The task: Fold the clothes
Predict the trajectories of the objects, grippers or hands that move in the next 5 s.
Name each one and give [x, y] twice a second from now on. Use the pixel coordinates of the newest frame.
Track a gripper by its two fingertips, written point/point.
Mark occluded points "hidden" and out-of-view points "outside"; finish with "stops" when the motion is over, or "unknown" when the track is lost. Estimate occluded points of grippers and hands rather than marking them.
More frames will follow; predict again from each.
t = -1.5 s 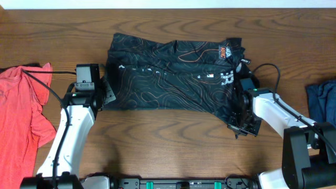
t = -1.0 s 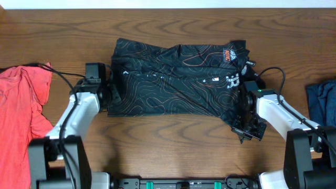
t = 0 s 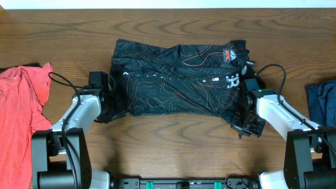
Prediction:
robot's left gripper: [116, 117]/[125, 112] [125, 113]/[125, 112] [118, 112]/[119, 112] [109, 112]/[110, 111] [106, 113]/[107, 113] [101, 108]/[101, 107] [101, 101]/[102, 100] [102, 84]/[103, 84] [107, 83]/[107, 83] [100, 84]/[114, 74] [90, 89]/[107, 74]
robot's right gripper: [242, 133]/[242, 133] [241, 128]/[241, 128] [247, 114]/[247, 114] [249, 112]/[249, 112] [256, 110]/[256, 110] [253, 93]/[253, 93] [248, 78]/[248, 78] [241, 57]/[241, 57] [230, 60]/[230, 60] [219, 47]/[242, 50] [229, 35]/[256, 39]

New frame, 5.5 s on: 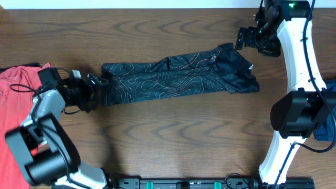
black patterned shirt: [181, 78] [183, 77] [184, 77] [189, 76] [193, 76] [189, 77] [185, 78] [184, 79] [184, 79] [182, 79] [179, 79]
robot's left gripper: [100, 99]/[109, 82] [108, 94]/[113, 84] [119, 89]/[119, 89] [121, 81]/[122, 81] [139, 82]/[139, 82] [122, 87]/[122, 87] [106, 106]/[121, 91] [100, 96]/[113, 81] [119, 88]/[121, 85] [121, 89]/[121, 88] [109, 79]/[109, 79]
robot's right gripper: [236, 48]/[261, 54] [235, 47]/[260, 54] [231, 48]/[256, 54] [231, 48]/[256, 54] [231, 49]/[256, 54] [230, 49]/[255, 54] stops

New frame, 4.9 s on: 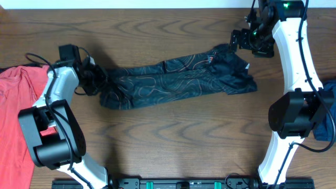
black patterned shirt: [180, 79] [181, 77] [190, 76] [197, 76] stops
robot's left gripper: [110, 81]/[110, 81] [113, 79]/[114, 79] [140, 64]/[140, 64] [167, 68]/[168, 68] [173, 71]/[175, 70] [186, 71]/[190, 69] [174, 82]/[175, 82] [167, 81]/[167, 81] [155, 77]/[155, 76] [178, 83]/[178, 83] [195, 83]/[195, 83]
robot's right gripper: [229, 51]/[253, 56] [229, 51]/[253, 56] [228, 52]/[253, 57] [228, 56]/[253, 60] [228, 56]/[253, 61] [228, 58]/[253, 62] [228, 58]/[253, 63] [228, 58]/[253, 63] [228, 58]/[253, 63] [228, 58]/[253, 62] [228, 56]/[253, 60]

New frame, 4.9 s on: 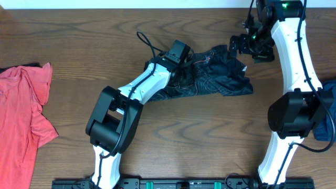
black patterned shirt: [199, 76] [199, 76] [199, 76] [197, 76] [194, 77] [197, 76] [210, 75] [217, 73] [214, 72] [207, 73] [197, 75]
robot's left gripper: [190, 82]/[191, 82] [196, 84]/[196, 84] [159, 70]/[160, 70] [152, 69]/[152, 69] [151, 69]/[152, 69] [151, 71]/[151, 71] [151, 71]/[151, 71] [151, 70]/[151, 70] [149, 71]/[150, 71] [150, 75]/[150, 75] [150, 77]/[150, 77]
robot's right gripper: [228, 57]/[253, 61] [235, 53]/[259, 59] [229, 64]/[249, 71] [226, 61]/[241, 68] [214, 66]/[222, 69] [219, 71]/[219, 71] [246, 72]/[246, 72] [246, 72]/[246, 72] [241, 57]/[241, 57] [212, 62]/[212, 62] [195, 71]/[195, 71]

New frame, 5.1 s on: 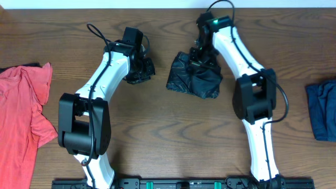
black patterned shirt: [195, 76] [188, 73] [185, 72] [185, 71] [185, 71] [183, 72] [180, 72] [179, 73] [179, 73] [177, 73] [168, 70]
robot's left gripper: [150, 77]/[150, 77] [150, 77]/[150, 77] [150, 78]/[150, 78] [125, 78]/[126, 78] [123, 78]/[124, 77] stops
robot's right gripper: [191, 72]/[191, 72] [175, 63]/[181, 67] [164, 52]/[167, 53] [192, 60]/[192, 60] [209, 66]/[209, 66] [193, 74]/[193, 74] [170, 85]/[172, 84] [190, 55]/[198, 57] [200, 69]/[213, 76] [191, 69]/[205, 81] [181, 77]/[185, 81]

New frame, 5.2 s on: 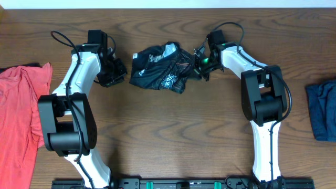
black patterned shirt: [163, 68] [172, 61] [224, 56] [265, 53] [288, 50] [302, 52] [314, 56] [321, 57] [327, 58] [331, 61] [329, 69]
robot's left gripper: [123, 79]/[123, 79] [123, 81]/[123, 80] [123, 81]/[124, 80] [129, 81]/[130, 81] [134, 82]/[134, 81] stops
robot's right gripper: [182, 75]/[182, 75] [192, 68]/[192, 69] [243, 53]/[243, 53] [284, 55]/[284, 55] [308, 45]/[308, 45] [322, 47]/[322, 48] [335, 52]/[335, 52] outside outside outside outside

